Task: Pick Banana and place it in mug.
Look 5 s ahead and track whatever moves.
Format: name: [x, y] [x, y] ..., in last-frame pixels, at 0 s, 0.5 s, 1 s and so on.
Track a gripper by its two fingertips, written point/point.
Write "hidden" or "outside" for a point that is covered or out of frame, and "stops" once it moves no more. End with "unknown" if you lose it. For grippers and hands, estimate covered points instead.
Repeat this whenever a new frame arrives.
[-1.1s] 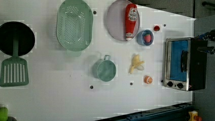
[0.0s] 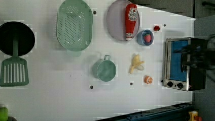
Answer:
peeled toy banana: [137, 64] [137, 64] [137, 64] [137, 65] [139, 61] [156, 57] [175, 53] [160, 58] [134, 67] [116, 70] [112, 68]
black robot gripper: [174, 51]/[182, 63] [149, 59]/[159, 64] [138, 65]/[149, 67] [132, 68]/[139, 68] [135, 63]/[138, 63] [152, 58]/[154, 59] [169, 55]/[171, 57] [154, 60]/[156, 61] [128, 69]/[130, 70] [112, 72]/[114, 73] [110, 67]/[115, 69]

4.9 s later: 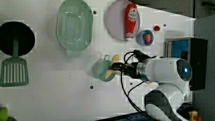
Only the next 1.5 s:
peeled toy banana: [115, 67] [104, 71] stops
black robot gripper: [109, 68]/[111, 69] [113, 64]/[126, 70] outside outside

